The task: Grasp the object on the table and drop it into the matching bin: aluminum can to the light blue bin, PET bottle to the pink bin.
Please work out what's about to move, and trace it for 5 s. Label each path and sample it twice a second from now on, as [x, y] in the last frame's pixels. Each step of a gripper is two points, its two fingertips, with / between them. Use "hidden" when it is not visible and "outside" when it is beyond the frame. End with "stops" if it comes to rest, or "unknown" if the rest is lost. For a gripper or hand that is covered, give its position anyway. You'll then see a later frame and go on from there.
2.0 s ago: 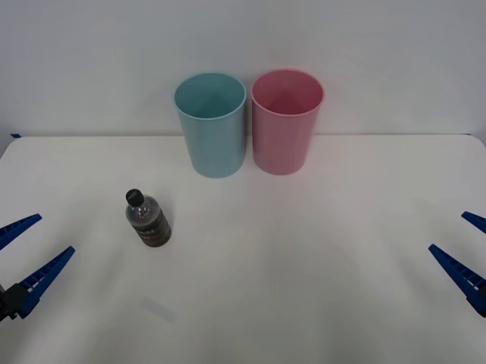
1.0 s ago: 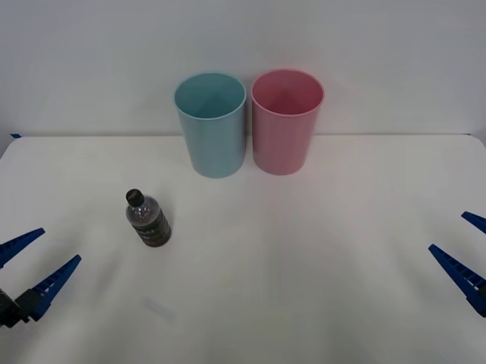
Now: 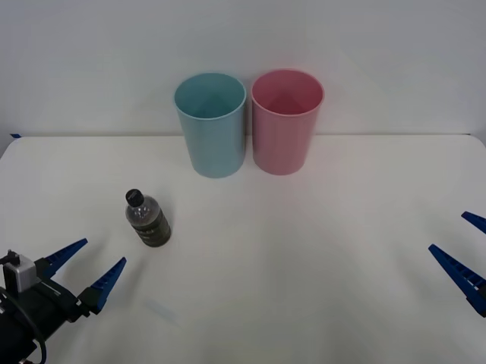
PET bottle with black cap: [148, 219] [148, 219] [148, 219] [148, 219] [148, 219] [150, 221] [147, 218] [132, 207] [124, 173] [124, 125] [159, 86]
robot's left gripper: [122, 260]/[86, 242] [137, 245]/[103, 228] [153, 235]/[118, 219] [165, 226]/[131, 211] [174, 222]/[139, 208] [164, 216]/[151, 211] [159, 212]/[151, 209] [145, 201]/[138, 197] [137, 165]/[129, 161] [140, 116]/[132, 114] [176, 78]/[168, 76]

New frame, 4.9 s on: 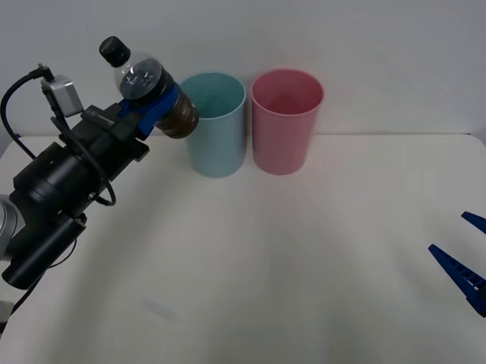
PET bottle with black cap: [153, 91] [202, 53] [256, 32] [287, 25] [294, 29] [282, 124] [290, 124] stops
robot's left gripper: [170, 83]/[162, 81] [218, 47]/[211, 45] [274, 26]/[265, 24] [303, 20]/[293, 18] [311, 27]/[301, 24] [325, 29]/[281, 18] [304, 33]/[262, 25] [264, 51]/[225, 40] [203, 78]/[169, 63] [135, 118]/[99, 94] [82, 172]/[46, 139]

